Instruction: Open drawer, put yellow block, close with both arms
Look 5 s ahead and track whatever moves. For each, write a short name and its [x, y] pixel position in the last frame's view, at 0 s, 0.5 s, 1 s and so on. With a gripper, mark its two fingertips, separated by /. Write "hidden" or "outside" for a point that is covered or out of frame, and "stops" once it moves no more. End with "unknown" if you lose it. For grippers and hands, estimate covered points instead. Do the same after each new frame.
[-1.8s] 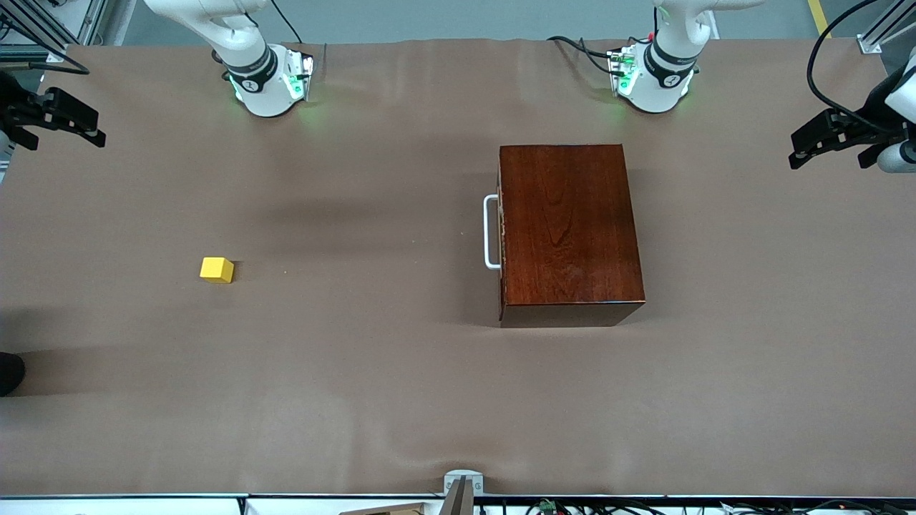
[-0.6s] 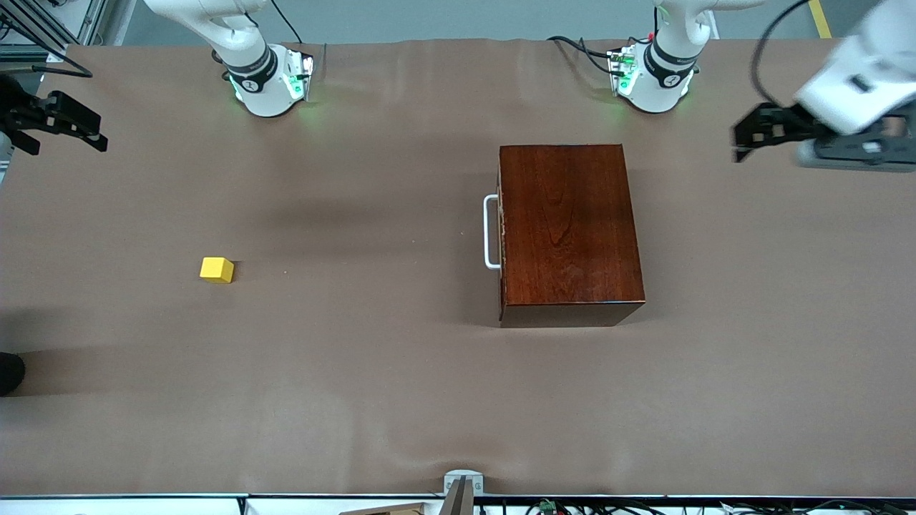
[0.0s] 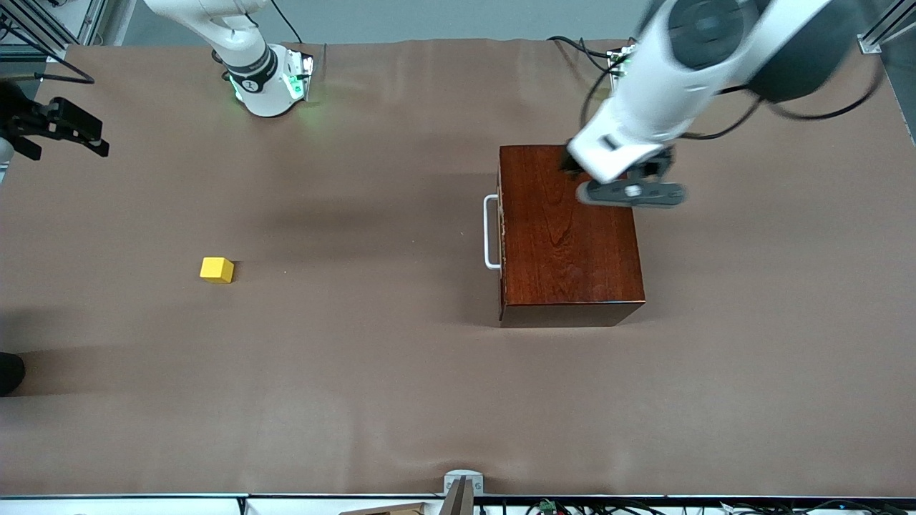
wooden drawer with white handle: [558, 233] [558, 233] [558, 233] [558, 233] [558, 233] [558, 233] [555, 233] [545, 233] [531, 233] [518, 233] [511, 233]
robot's left gripper: [578, 175]/[633, 178] [490, 195]/[540, 193] [442, 216]/[488, 211] [437, 220]/[479, 215] [450, 226]/[489, 220] [455, 228]/[492, 222] [449, 232]/[487, 226] [434, 231]/[472, 226] [421, 232]/[459, 227] [408, 231]/[447, 227] [398, 231]/[437, 227]
robot's right gripper: [43, 154]/[105, 151] [46, 163]/[108, 159] [46, 162]/[109, 159] [47, 162]/[109, 159] [50, 166]/[112, 162] stops

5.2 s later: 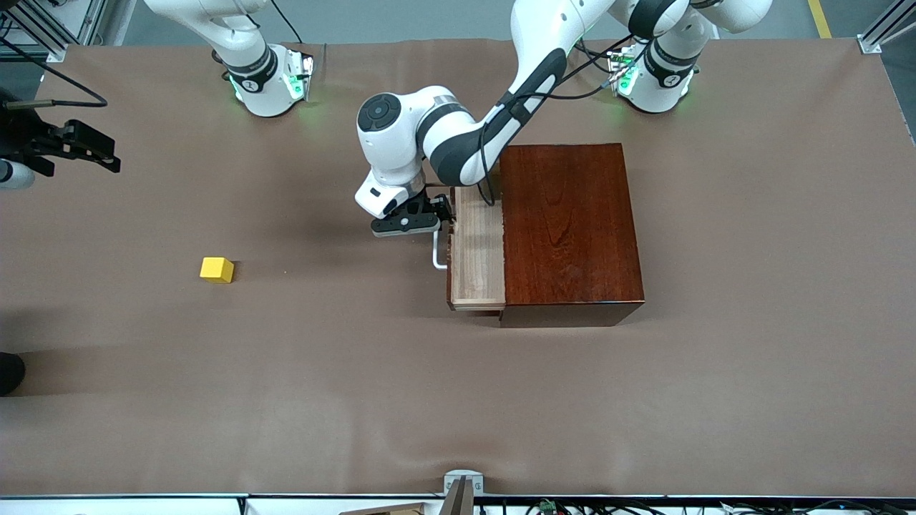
robot's left gripper: [398, 231]/[437, 227] [390, 231]/[429, 227] [388, 229]/[428, 225] [386, 216]/[428, 210] [450, 199]/[501, 185] [565, 200]/[624, 183] [707, 192]/[774, 183] [782, 194]/[852, 187] [795, 178]/[864, 172] [776, 176]/[844, 172] [770, 168]/[835, 166]
robot's right gripper: [56, 170]/[117, 167] [62, 178]/[122, 175] [63, 182]/[122, 178] [61, 195]/[121, 192] [67, 216]/[122, 215] [94, 237]/[143, 237] [117, 249]/[160, 250] [142, 252]/[183, 254] [164, 264]/[202, 266] [185, 269]/[221, 271] [193, 268]/[227, 270]

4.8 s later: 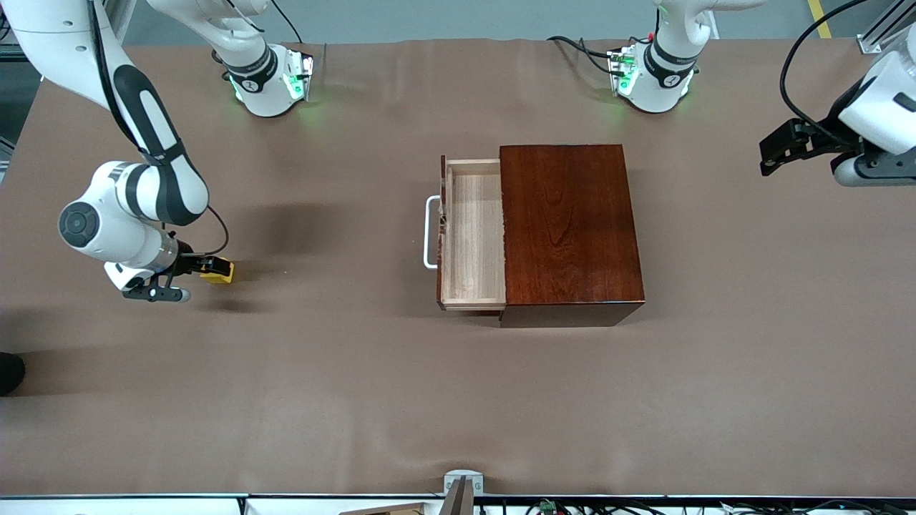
yellow block: [218, 269] [217, 269] [210, 268] [204, 262] [224, 250] [271, 235] [321, 218] [368, 205] [412, 202] [439, 204] [457, 207]
robot's right gripper: [190, 269]/[225, 272] [200, 270]/[228, 272] [202, 273]/[222, 274] [186, 261]/[208, 262] [208, 250]/[231, 254] [260, 231]/[281, 242] [314, 213]/[332, 229] [359, 198]/[372, 219] [407, 194]/[416, 217] [439, 196]/[447, 219] [455, 198]/[462, 220]

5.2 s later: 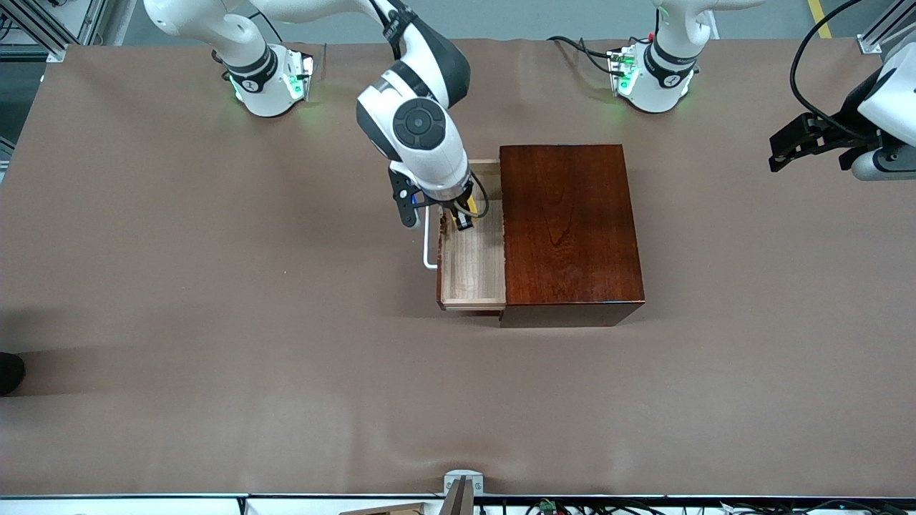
robot's left gripper: [774, 166]/[839, 164] [773, 166]/[838, 164] [772, 166]/[837, 164] [768, 166]/[833, 164] [726, 163]/[790, 166] [624, 170]/[682, 168] [523, 178]/[576, 173] [442, 194]/[490, 183] [395, 211]/[437, 195] [374, 233]/[410, 215] [382, 247]/[413, 225]
robot's right gripper: [459, 200]/[466, 222] [466, 210]/[473, 232] [464, 207]/[474, 243] [442, 199]/[452, 241] [391, 194]/[412, 236] [314, 193]/[347, 230] [244, 186]/[285, 216] [165, 178]/[214, 197] [93, 156]/[144, 166] [59, 122]/[116, 132] [45, 116]/[103, 123]

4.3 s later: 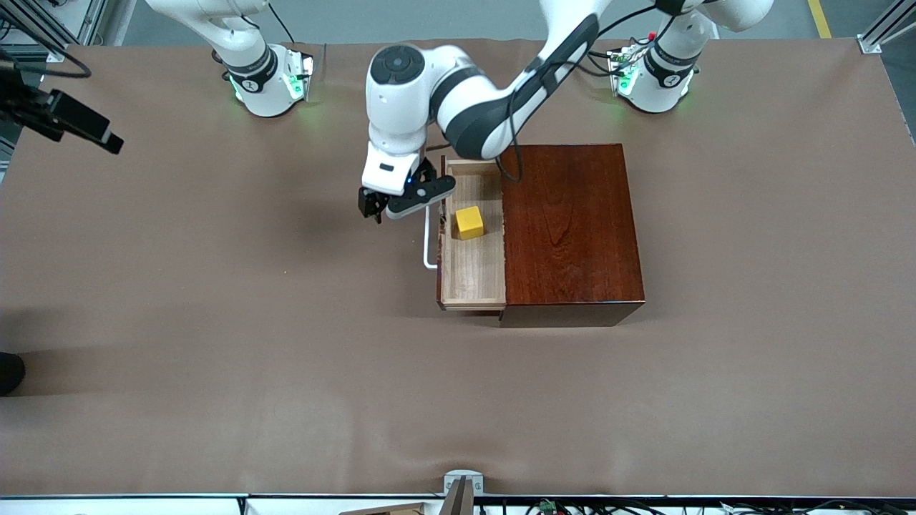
yellow block: [469, 223] [471, 223] [473, 223] [476, 223] [491, 223] hidden hidden hidden hidden hidden hidden
wooden drawer with white handle: [498, 233] [500, 233] [503, 233] [506, 233] [527, 233] [553, 233] stops
robot's left gripper: [378, 219]/[417, 202] [375, 241]/[408, 221] [387, 249]/[417, 226] [398, 254]/[427, 229] [420, 260]/[445, 230] [450, 268]/[472, 234] [459, 268]/[480, 234] [482, 278]/[508, 242] [553, 266]/[589, 228] [670, 236]/[720, 206] [767, 203]/[826, 186]
robot's right gripper: [67, 137]/[120, 148] [54, 118]/[111, 124] [35, 122]/[95, 129] [16, 133]/[79, 139] [17, 137]/[83, 137] [20, 136]/[85, 136] [23, 138]/[87, 138] stops

